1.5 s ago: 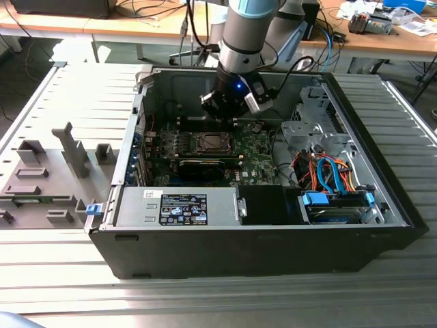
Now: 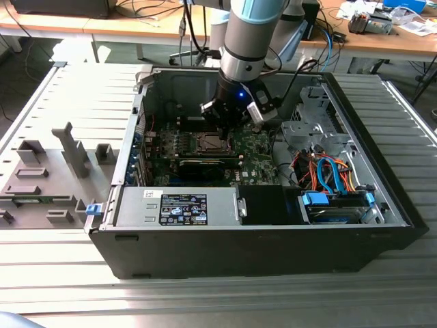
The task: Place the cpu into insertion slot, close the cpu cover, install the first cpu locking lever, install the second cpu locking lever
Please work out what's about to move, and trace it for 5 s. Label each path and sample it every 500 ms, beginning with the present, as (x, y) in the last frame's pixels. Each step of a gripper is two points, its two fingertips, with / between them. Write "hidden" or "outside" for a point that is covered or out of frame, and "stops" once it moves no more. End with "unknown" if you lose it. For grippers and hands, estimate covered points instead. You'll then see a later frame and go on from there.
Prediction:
gripper: (224, 138)/(223, 138) (224, 134)/(224, 134) (224, 131)/(224, 131) stops

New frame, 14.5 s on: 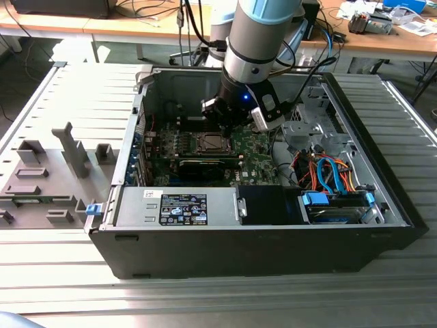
gripper: (227, 134)/(226, 134) (227, 134)/(226, 134) (227, 134)/(226, 134) (226, 134)/(225, 134) (223, 135)/(222, 135) (221, 135)/(221, 135) (221, 135)/(220, 135) (220, 135)/(220, 135) (220, 135)/(220, 135) (220, 136)/(219, 136) (217, 137)/(216, 137)

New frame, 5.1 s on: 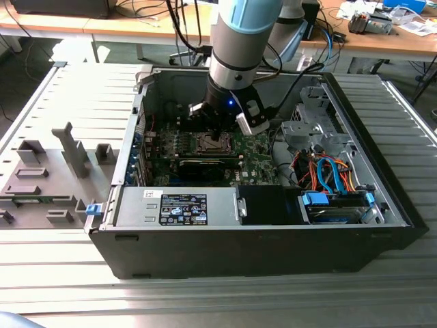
metal cpu locking lever: (221, 145) (220, 146) (218, 146) (217, 147) (215, 147) (214, 148) (213, 150) stops
gripper: (216, 137)/(216, 137) (212, 140)/(212, 140) (211, 141)/(211, 141) (209, 142)/(209, 142) (206, 142)/(206, 142) (203, 144)/(203, 144) (202, 148)/(202, 148) (200, 151)/(199, 151) (197, 154)/(196, 154) stops

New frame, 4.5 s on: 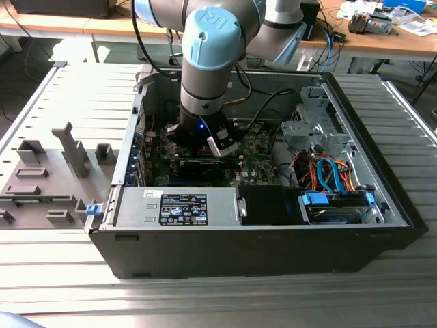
gripper: (195, 153)/(194, 153) (194, 153)/(194, 153) (194, 153)/(194, 154) (194, 151)/(194, 151) (198, 148)/(198, 148) (209, 145)/(208, 145) (212, 145)/(211, 145) (212, 144)/(212, 144) (213, 140)/(212, 140) (213, 131)/(213, 131) (213, 130)/(213, 130)

